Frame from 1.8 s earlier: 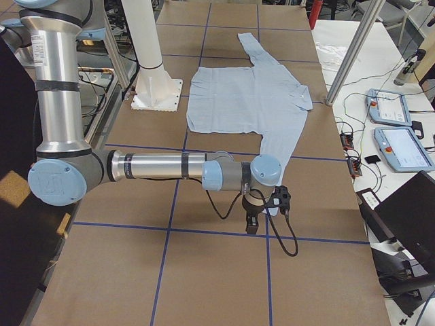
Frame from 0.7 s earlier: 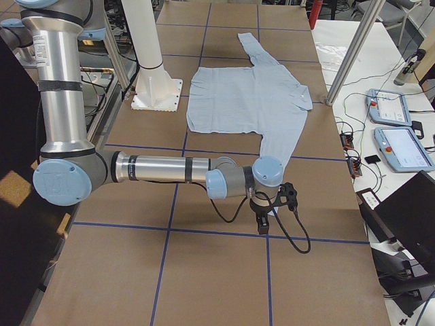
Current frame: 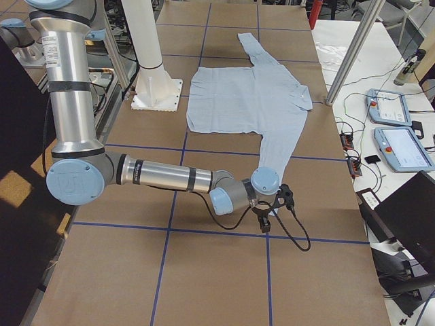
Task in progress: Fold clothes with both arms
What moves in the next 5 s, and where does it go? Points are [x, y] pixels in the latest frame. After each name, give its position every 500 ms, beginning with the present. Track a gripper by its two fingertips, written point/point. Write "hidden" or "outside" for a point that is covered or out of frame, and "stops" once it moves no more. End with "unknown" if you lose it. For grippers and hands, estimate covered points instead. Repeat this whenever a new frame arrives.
robot's right gripper: [257, 205]/[263, 227] [262, 197]/[269, 216] [261, 199]/[267, 216] [258, 201]/[264, 216] [257, 202]/[261, 215] [257, 203]/[260, 213] [258, 203]/[261, 212] [258, 203]/[261, 212] [258, 203]/[262, 212] [258, 204]/[261, 213] [259, 207]/[260, 210]

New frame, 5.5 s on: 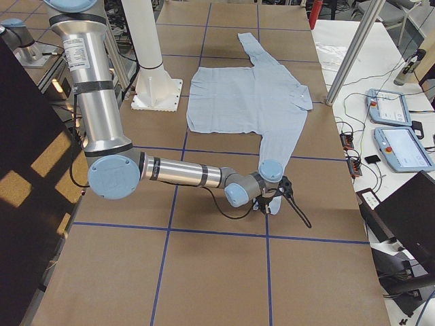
light blue shirt: [254, 107] [252, 106] [251, 104] [250, 101] [250, 98] stops
robot's left gripper: outside/[255, 3] outside/[255, 3] outside/[255, 3] outside/[255, 4] outside/[254, 5] [258, 0]/[254, 5] [258, 0]/[254, 5] outside/[256, 5] [257, 9]/[257, 14] [247, 19]/[248, 24] [240, 27]/[243, 32]
robot's right gripper: [260, 207]/[260, 207] [267, 188]/[267, 189] [278, 139]/[278, 140] [276, 95]/[276, 96] [274, 74]/[274, 75] [267, 76]/[267, 76] [260, 72]/[262, 76] [259, 64]/[263, 75] [263, 64]/[265, 75] [266, 77]/[269, 89] [266, 87]/[270, 99]

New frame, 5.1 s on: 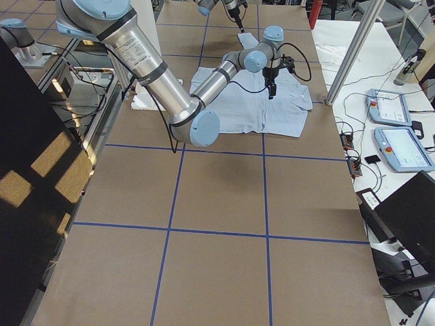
robot's left gripper: [240, 28]/[242, 33] [239, 30]/[241, 34] [239, 31]/[240, 35] [238, 33]/[239, 37] [238, 34]/[239, 37] [239, 35]/[239, 35] [241, 33]/[241, 34] [257, 37]/[257, 37] [271, 52]/[271, 52] [276, 73]/[277, 73] [270, 82]/[270, 82]
robot's right gripper: [266, 87]/[270, 99] [266, 86]/[270, 98] [266, 87]/[270, 99] [266, 87]/[270, 99] [266, 87]/[270, 99] [267, 87]/[271, 99] [265, 92]/[268, 105] [263, 106]/[265, 119] [265, 115]/[268, 129] [264, 120]/[266, 134] [264, 120]/[266, 134]

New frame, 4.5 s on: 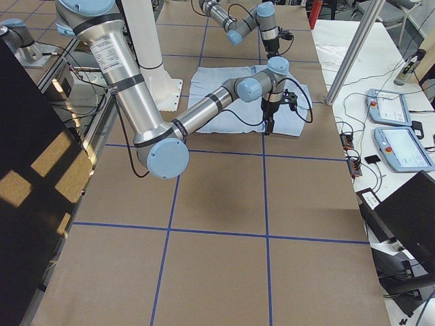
robot's left gripper: [276, 73]/[277, 74] [270, 82]/[270, 82] [264, 87]/[264, 87] [261, 90]/[261, 90] [255, 95]/[258, 97] [254, 86]/[257, 90] [245, 62]/[247, 67] [236, 48]/[237, 53] stops
robot's right gripper: [264, 120]/[266, 134] [264, 120]/[266, 134] [264, 121]/[266, 135] [264, 121]/[266, 135] [264, 121]/[266, 135] [260, 118]/[262, 133] [239, 113]/[239, 127] [217, 118]/[216, 132] [200, 122]/[200, 135] [196, 125]/[196, 135] [196, 128]/[196, 133]

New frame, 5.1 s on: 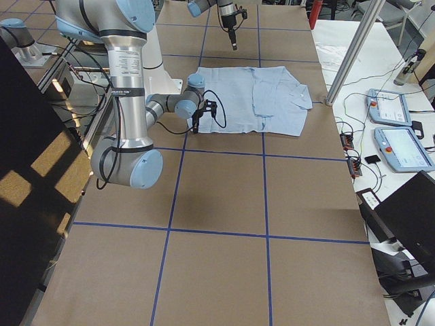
robot's left gripper: [234, 46]/[235, 51] [234, 47]/[235, 51] [234, 47]/[235, 51] [234, 47]/[235, 51] [234, 47]/[235, 51] [217, 56]/[219, 61] [202, 62]/[204, 68] [201, 62]/[203, 68] [200, 65]/[202, 70] stops
robot's right gripper: [196, 128]/[196, 133] [196, 128]/[195, 133] [195, 129]/[195, 134] [194, 130]/[194, 133] [194, 129]/[194, 129] [195, 121]/[195, 121] [195, 117]/[195, 117] stops

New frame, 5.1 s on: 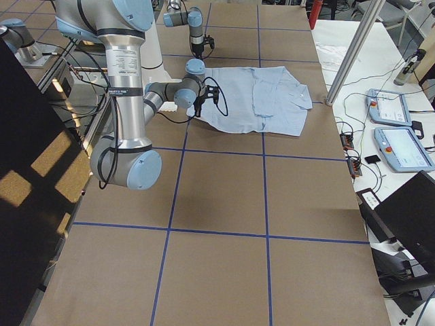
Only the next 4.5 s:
light blue shirt: [249, 101] [250, 101] [250, 101] [251, 101] [253, 100] [255, 100] [256, 100] [259, 100] [261, 99] [267, 100]
robot's left gripper: [199, 67]/[200, 71] [199, 68]/[200, 71] [199, 69]/[200, 70] [200, 67]/[200, 67] [205, 64]/[205, 64] [210, 61]/[210, 62] [211, 60]/[211, 60] [212, 57]/[212, 57] [224, 48]/[224, 48] [241, 45]/[241, 45]
robot's right gripper: [199, 117]/[199, 117] [199, 117]/[199, 117] [199, 117]/[199, 117] [201, 116]/[201, 116] [205, 115]/[205, 115] [208, 114]/[208, 114] [214, 112]/[214, 112] [217, 110]/[217, 110] [223, 104]/[223, 104] [245, 102]/[245, 102]

